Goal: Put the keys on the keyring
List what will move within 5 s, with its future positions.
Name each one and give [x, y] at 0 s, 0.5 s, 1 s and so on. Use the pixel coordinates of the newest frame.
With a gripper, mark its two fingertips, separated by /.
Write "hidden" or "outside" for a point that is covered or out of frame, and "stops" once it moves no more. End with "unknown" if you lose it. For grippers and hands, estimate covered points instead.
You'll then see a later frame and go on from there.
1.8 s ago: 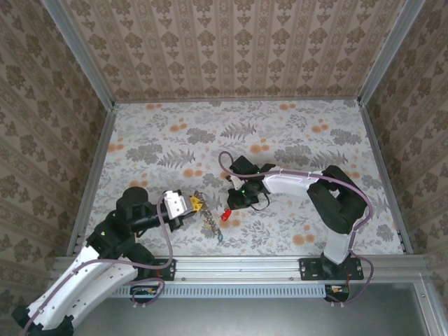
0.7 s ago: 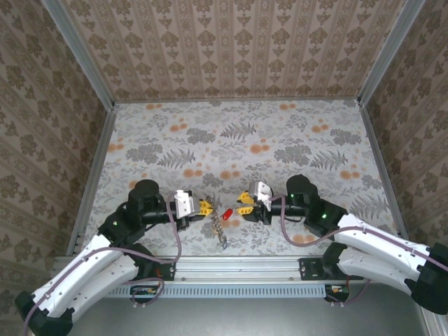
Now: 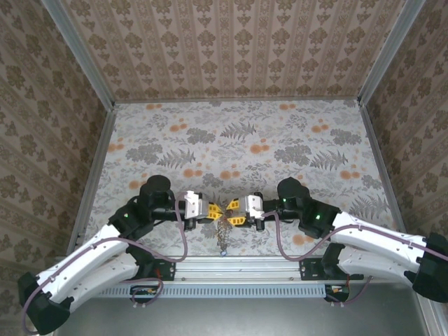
large metal keyring with small rings: [223, 227] [225, 228] [237, 222] [259, 210] [272, 206] [269, 209] [278, 200] [281, 196] stops
robot's left gripper: [221, 214]/[221, 214] [224, 214]/[224, 215] [222, 203]/[223, 214] [215, 189]/[220, 205] [221, 203]/[223, 215] [228, 201]/[227, 213] [230, 198]/[239, 205] [226, 204]/[234, 209] [227, 205]/[235, 209] [230, 208]/[232, 210] [228, 208]/[230, 209]
robot's right gripper: [227, 219]/[227, 210] [226, 216]/[226, 211] [232, 209]/[232, 209] [266, 194]/[266, 194] [277, 195]/[277, 195] [281, 195]/[281, 195] [291, 182]/[292, 182] stops

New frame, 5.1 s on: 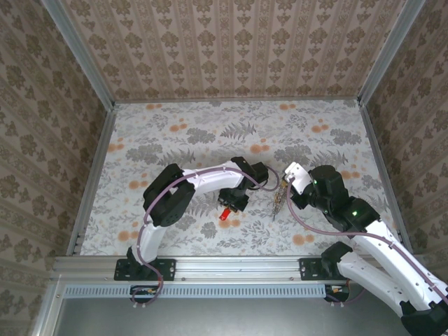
large metal keyring with small rings: [281, 196] [276, 199] [272, 203] [267, 206] [257, 220] [246, 228] [245, 221] [245, 221] [245, 222] [246, 216] [246, 217]
key with red tag: [225, 213] [224, 210] [223, 207] [222, 204] hidden hidden hidden hidden hidden [241, 202] [241, 199]
robot's left gripper: [227, 207]/[231, 209] [227, 207]/[230, 209] [227, 206]/[228, 207] [224, 196]/[224, 196] [229, 196]/[229, 196] [237, 206]/[237, 207] [241, 210]/[241, 211] [241, 209]/[241, 210] [240, 209]/[240, 210] [241, 201]/[241, 211] [241, 194]/[241, 203]
robot's right gripper: [289, 181]/[289, 181] [288, 181]/[288, 181] [287, 182]/[287, 182] [274, 193]/[274, 192] [261, 205]/[261, 205] [250, 215]/[250, 215] [245, 213]/[245, 213] [246, 211]/[246, 211] [247, 208]/[247, 208] [248, 203]/[248, 202] [247, 201]/[247, 201]

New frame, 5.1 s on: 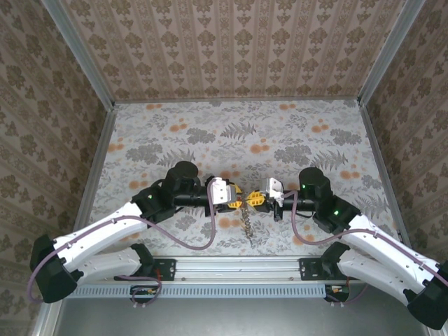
large metal keyring with small rings: [246, 218] [244, 217] [241, 214] [238, 216] [237, 219] [236, 219] [238, 218] [238, 215] [237, 215] stops
robot's left gripper: [240, 194]/[241, 203] [241, 196]/[242, 201] [239, 201]/[239, 201] [235, 203]/[235, 204] [235, 205]/[235, 205] [236, 205]/[236, 206] [235, 201]/[235, 207] [235, 198]/[235, 205] [235, 198]/[235, 199] [232, 201]/[232, 202] [233, 203]/[233, 203]
robot's right gripper: [247, 201]/[247, 201] [245, 200]/[245, 200] [246, 205]/[247, 199] [246, 207]/[246, 199] [241, 210]/[241, 205] [239, 207]/[240, 204] [238, 206]/[238, 206] [238, 200]/[238, 200] [239, 197]/[239, 197] [240, 202]/[241, 196] [240, 208]/[240, 201]

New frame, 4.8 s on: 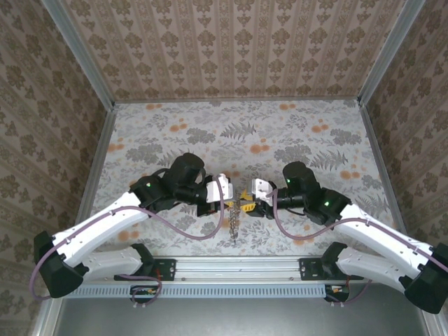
robot's left gripper: [232, 202]/[232, 203] [234, 204]/[234, 205] [233, 201]/[233, 206] [231, 196]/[232, 204] [230, 201]/[230, 202] [231, 204]/[231, 204] [232, 206]/[232, 207] [229, 203]/[229, 207] [229, 193]/[229, 199] [229, 195]/[229, 195] [226, 199]/[226, 200]
robot's right gripper: [241, 207]/[241, 199] [239, 208]/[239, 203] [237, 204]/[237, 204] [235, 198]/[235, 198] [236, 204]/[237, 200] [238, 209]/[238, 201] [234, 207]/[234, 203] [231, 204]/[231, 204] [232, 195]/[232, 195] [234, 195]/[234, 194] [233, 205]/[234, 196]

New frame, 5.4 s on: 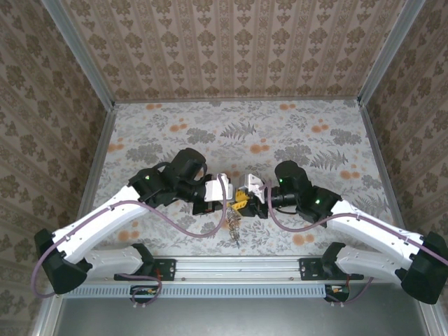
large metal keyring with small rings: [232, 219] [229, 218] [227, 215] [225, 214] [222, 213] [225, 219] [223, 218] [224, 218] [225, 219] [223, 219] [220, 220]
robot's left gripper: [228, 203]/[228, 204] [226, 199]/[226, 204] [228, 197]/[228, 201] [227, 200]/[227, 200] [224, 201]/[224, 201] [224, 206]/[224, 207] [224, 204]/[224, 206] [219, 195]/[220, 204] [226, 198]/[226, 202] [223, 203]/[223, 204] [219, 204]/[219, 205]

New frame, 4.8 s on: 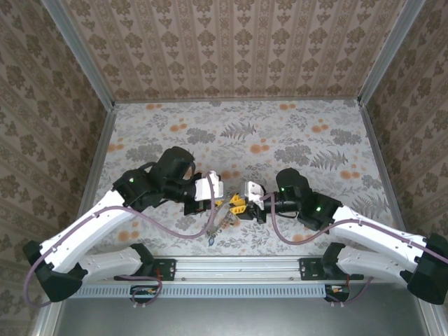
robot's left gripper: [221, 202]/[221, 202] [218, 206]/[218, 206] [217, 206]/[217, 207] [217, 204]/[217, 205] [217, 203]/[217, 203] [217, 203]/[217, 203] [218, 202]/[218, 202] [218, 201]/[218, 202] [218, 201]/[218, 201] [217, 197]/[217, 204] [214, 193]/[215, 203]
robot's right gripper: [230, 210]/[230, 204] [224, 206]/[225, 200] [223, 210]/[223, 203] [219, 210]/[219, 206] [218, 209]/[219, 204] [218, 207]/[218, 203] [219, 205]/[220, 202] [220, 206]/[220, 201] [219, 203]/[220, 199] [220, 202]/[220, 202] [222, 200]/[222, 200]

